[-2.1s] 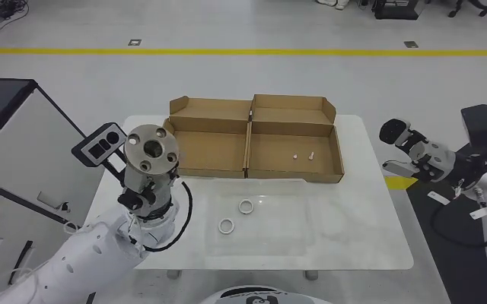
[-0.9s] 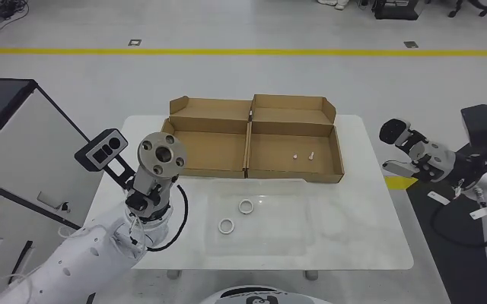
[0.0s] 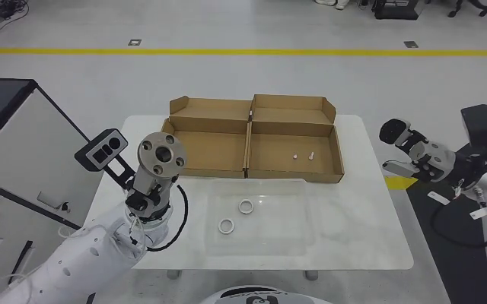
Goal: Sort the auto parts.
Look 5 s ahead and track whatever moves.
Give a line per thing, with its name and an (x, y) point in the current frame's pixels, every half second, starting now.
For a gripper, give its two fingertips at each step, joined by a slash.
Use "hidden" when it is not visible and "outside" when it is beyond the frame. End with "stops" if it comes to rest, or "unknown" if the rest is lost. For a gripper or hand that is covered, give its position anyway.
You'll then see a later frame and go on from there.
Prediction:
metal flange: (162, 155) (162, 154) (237, 127) (262, 112) (251, 114) (239, 115) (228, 116) (226, 127) (223, 138) (223, 145) (222, 148)
robot's left gripper: (166, 148)/(156, 159) (166, 148)/(156, 158) (236, 124)/(235, 130) (257, 112)/(261, 116) (251, 106)/(255, 109) (234, 109)/(239, 111) (224, 115)/(229, 117) (223, 127)/(227, 129) (219, 138)/(223, 141) (219, 143)/(223, 147) (211, 133)/(235, 150)

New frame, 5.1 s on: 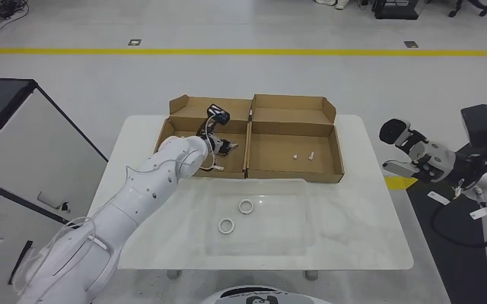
robot's left gripper: (209, 129)/(238, 148) (221, 131)/(252, 157) (234, 147)/(268, 180) (232, 150)/(264, 182) (226, 166)/(263, 196) (234, 180)/(270, 209) (234, 183)/(269, 212) (230, 191)/(262, 216) (236, 200)/(249, 210) stops

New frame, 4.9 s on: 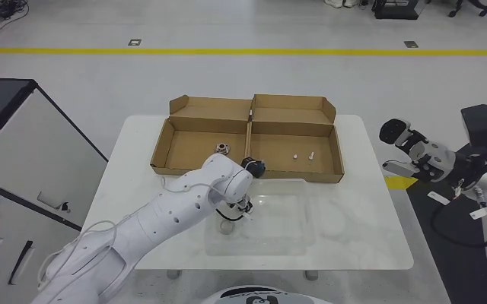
white ring: (246, 206) (246, 206) (246, 206) (250, 202) (254, 199) (257, 195) (257, 192) (257, 188) (256, 179) (242, 174) (232, 176)
robot's left gripper: (234, 201)/(248, 211) (235, 201)/(248, 212) (234, 202)/(246, 212) (239, 205)/(240, 206) (246, 197)/(246, 198) (254, 191)/(254, 191) (258, 187)/(258, 187) (259, 185)/(260, 185) (261, 176)/(261, 176) (253, 166)/(253, 167) (241, 170)/(240, 171)

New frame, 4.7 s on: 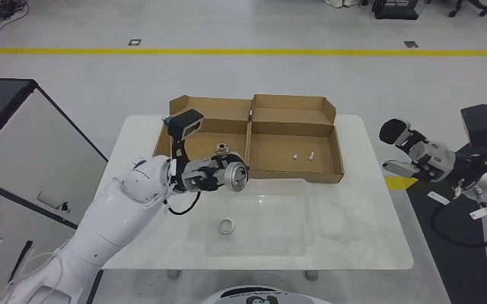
white ring: (237, 176) (229, 176) (197, 176) (184, 171) (188, 173) (142, 163) (186, 172) (179, 173) (176, 174) (188, 168) (225, 156)
robot's left gripper: (247, 170)/(247, 171) (241, 170)/(241, 171) (214, 167)/(213, 168) (201, 162)/(200, 163) (209, 165)/(208, 166) (165, 152)/(164, 152) (202, 164)/(201, 164) (195, 165)/(194, 165) (195, 165)/(194, 166) (195, 164)/(194, 165) (269, 161)/(269, 162)

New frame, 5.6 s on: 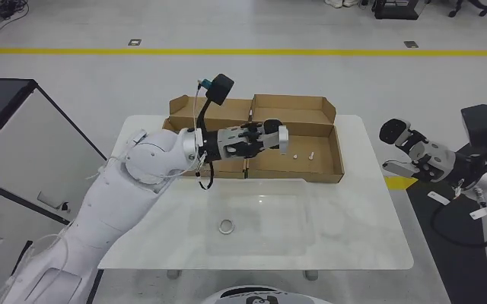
white ring: (283, 140) (261, 135) (239, 129) (226, 131) (212, 140) (208, 148) (205, 153) stops
robot's left gripper: (288, 135)/(288, 136) (259, 119)/(260, 119) (236, 125)/(237, 125) (222, 128)/(222, 128) (208, 137)/(208, 137) (206, 147)/(206, 147) (204, 150)/(204, 151) (199, 150)/(204, 155) (193, 135)/(216, 156) (210, 140)/(235, 169) (232, 156)/(255, 196)

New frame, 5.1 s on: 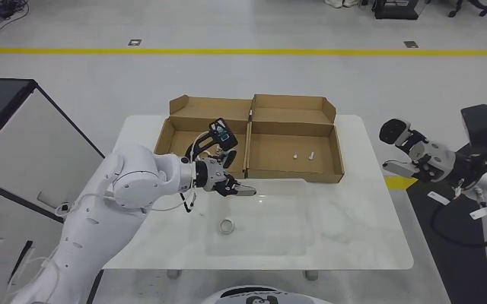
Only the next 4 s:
robot's left gripper: (232, 156)/(255, 196) (228, 157)/(253, 197) (221, 162)/(252, 204) (240, 171)/(258, 222) (242, 177)/(254, 229) (244, 181)/(252, 233) (244, 188)/(249, 233) (234, 195)/(237, 236) (229, 200)/(232, 231)

